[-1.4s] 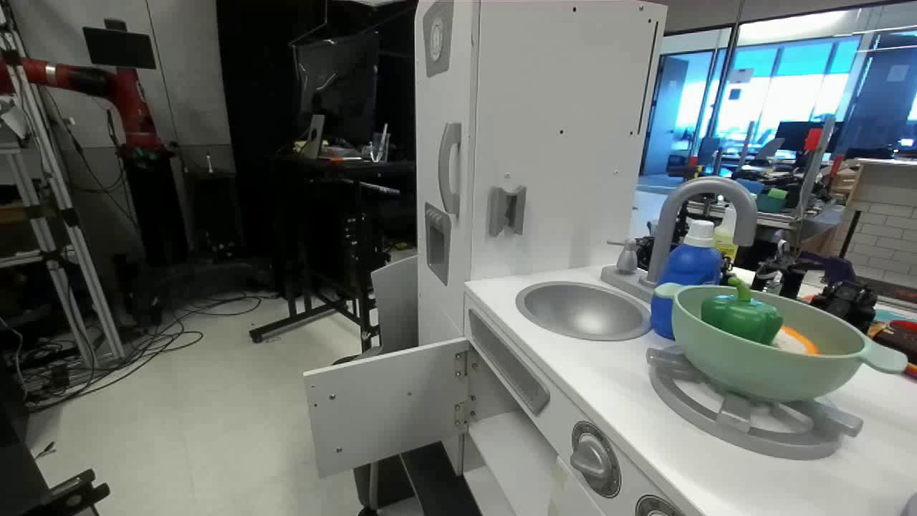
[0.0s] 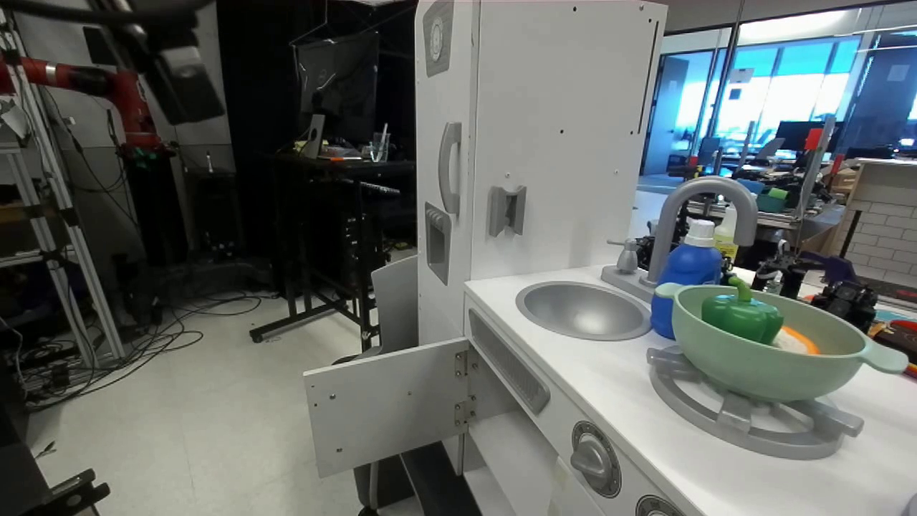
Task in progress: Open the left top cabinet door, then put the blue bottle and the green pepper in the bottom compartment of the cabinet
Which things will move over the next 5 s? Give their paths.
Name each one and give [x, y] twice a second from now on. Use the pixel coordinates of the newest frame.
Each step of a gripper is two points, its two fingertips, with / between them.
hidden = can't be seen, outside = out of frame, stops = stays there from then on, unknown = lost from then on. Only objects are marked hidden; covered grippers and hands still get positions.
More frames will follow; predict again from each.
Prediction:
white cabinet door with grey handle and dispenser: [443, 155] [443, 155] [443, 155] [443, 155] [443, 155] [443, 155] [443, 155] [437, 157] [419, 158] [392, 157] [366, 155]
gripper: [210, 117]/[187, 122] [374, 142]/[349, 145] [410, 161]/[387, 161] [434, 164]/[410, 167] [460, 159]/[434, 163] [465, 160]/[439, 164] [467, 164]/[453, 167] [446, 169]/[442, 170] [420, 169]/[418, 170] [368, 172]/[367, 173] [300, 178]/[295, 182]

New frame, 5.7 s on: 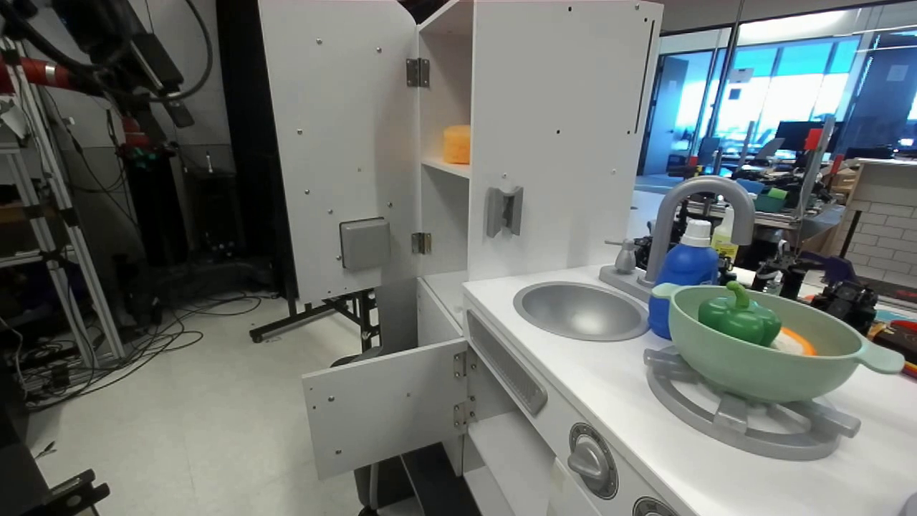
blue bottle with white cap: [683, 282] [683, 282] [683, 282] [683, 282] [683, 282] [683, 282] [683, 282] [683, 282] [683, 282] [674, 282] [650, 213]
gripper: [188, 124]/[163, 140] [151, 59]/[118, 95] [250, 47]/[212, 100] [567, 80]/[447, 124] [706, 160]/[579, 164] [720, 226]/[621, 212] [746, 254]/[652, 238] [758, 268]/[663, 250] [730, 282]/[650, 264] [701, 286]/[658, 276] [707, 229]/[663, 222]

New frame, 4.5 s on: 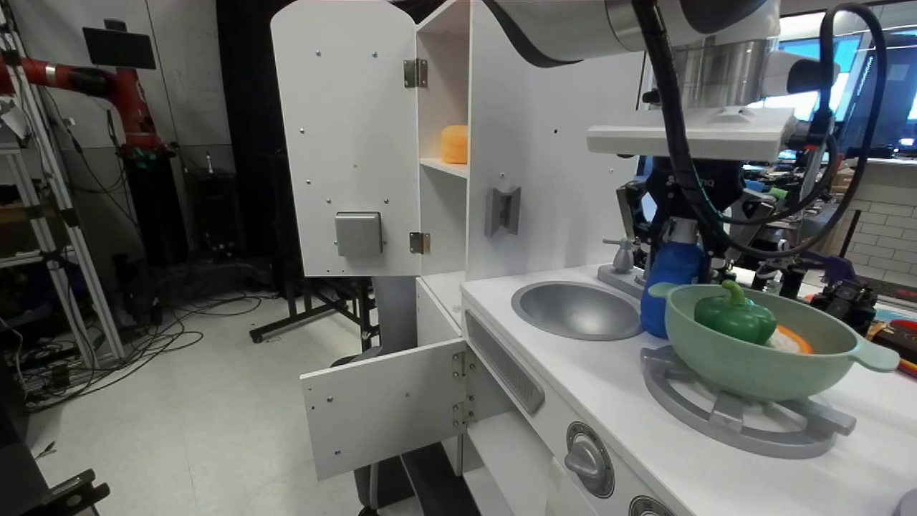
blue bottle with white cap: [673, 282] [648, 208] [586, 152] [461, 129] [316, 146] [256, 211] [332, 252] [375, 257] [417, 262] [454, 265] hidden
gripper: [701, 286]/[658, 275] [706, 221]/[662, 215] [595, 157]/[558, 154] [493, 132]/[454, 130] [335, 144]/[295, 146] [261, 213]/[233, 219] [363, 240]/[340, 248] [406, 242]/[387, 251] [432, 252]/[415, 262] [466, 254]/[451, 266] [487, 254]/[471, 269]

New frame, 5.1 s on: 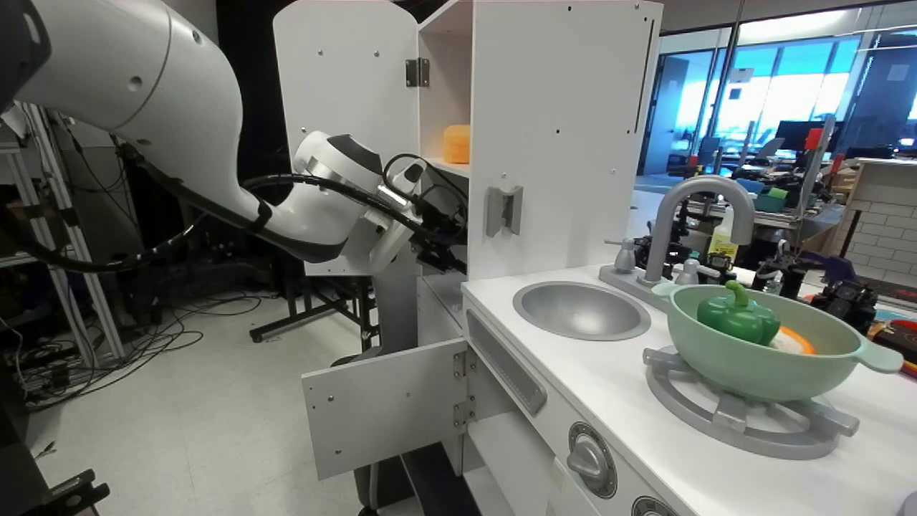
gripper: [491, 251]/[471, 270] [493, 243]/[466, 271] [464, 228]/[438, 255] [426, 202]/[393, 228] [404, 182]/[360, 206] [390, 169]/[334, 186] [385, 146]/[323, 160] [463, 151]/[381, 164] [820, 172]/[589, 170] [815, 262]/[650, 221] [818, 299]/[685, 251]

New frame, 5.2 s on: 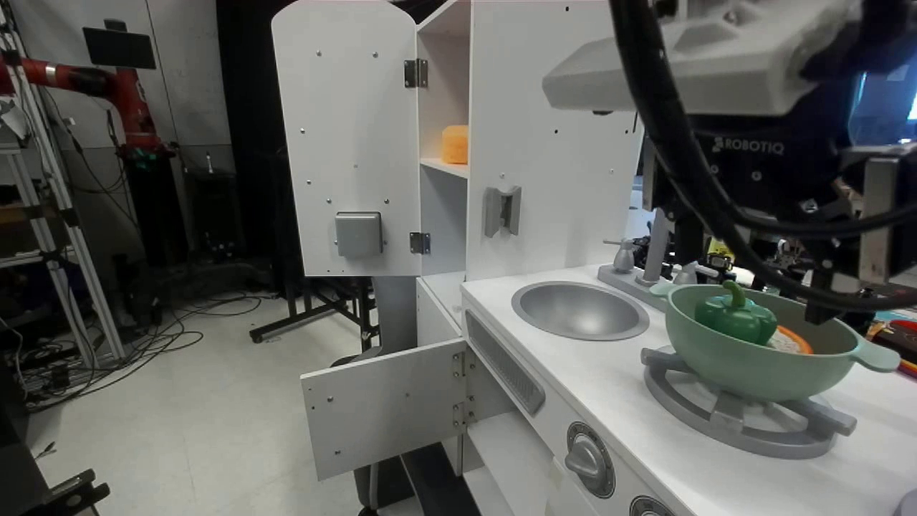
green bell pepper: [736, 320] [736, 319] [726, 317] [718, 312] [712, 309] [637, 264] [513, 190] [389, 116] [355, 133] [365, 195] [394, 243]
light green bowl with handles: [764, 343] [763, 342] [752, 338] [738, 332] stops
orange and white toy sushi: [775, 341] [774, 341] [764, 337] [749, 330] [743, 327] stops
gripper: [819, 314]/[693, 264] [817, 341]/[701, 291] [794, 339]/[688, 292] [769, 339]/[668, 295] [741, 346]/[684, 320] [738, 326]/[686, 304] [658, 210]/[607, 201] [419, 125]/[384, 127] [349, 106]/[320, 115] [368, 193]/[347, 205] [420, 248]/[402, 262]

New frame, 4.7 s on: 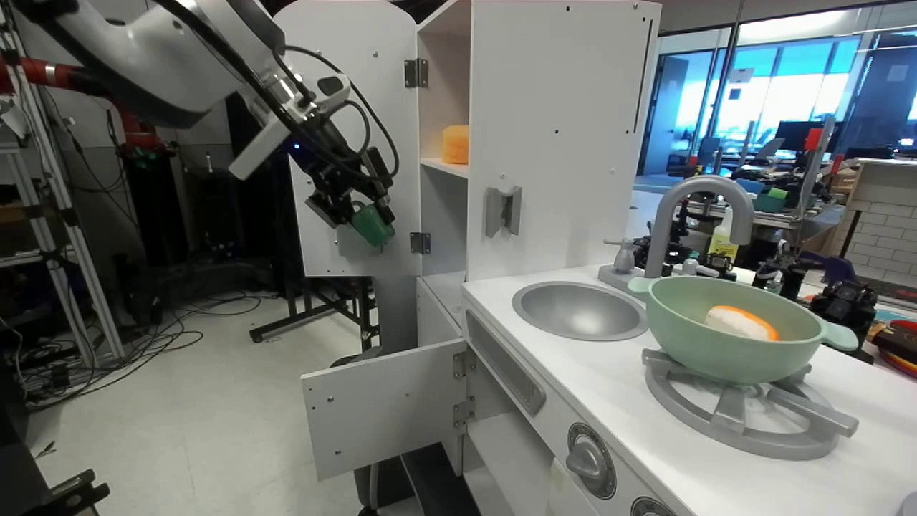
green bell pepper: [370, 224] [416, 259] hidden hidden hidden hidden hidden hidden hidden hidden hidden
gripper: [392, 221]/[372, 235] [439, 263]/[422, 278] [469, 262]/[455, 277] [507, 265]/[494, 282] [524, 258]/[501, 289] [519, 248]/[492, 283] [506, 249]/[477, 284] [473, 245]/[441, 279] [446, 239]/[412, 272] [411, 201]/[372, 230] [380, 195]/[336, 217]

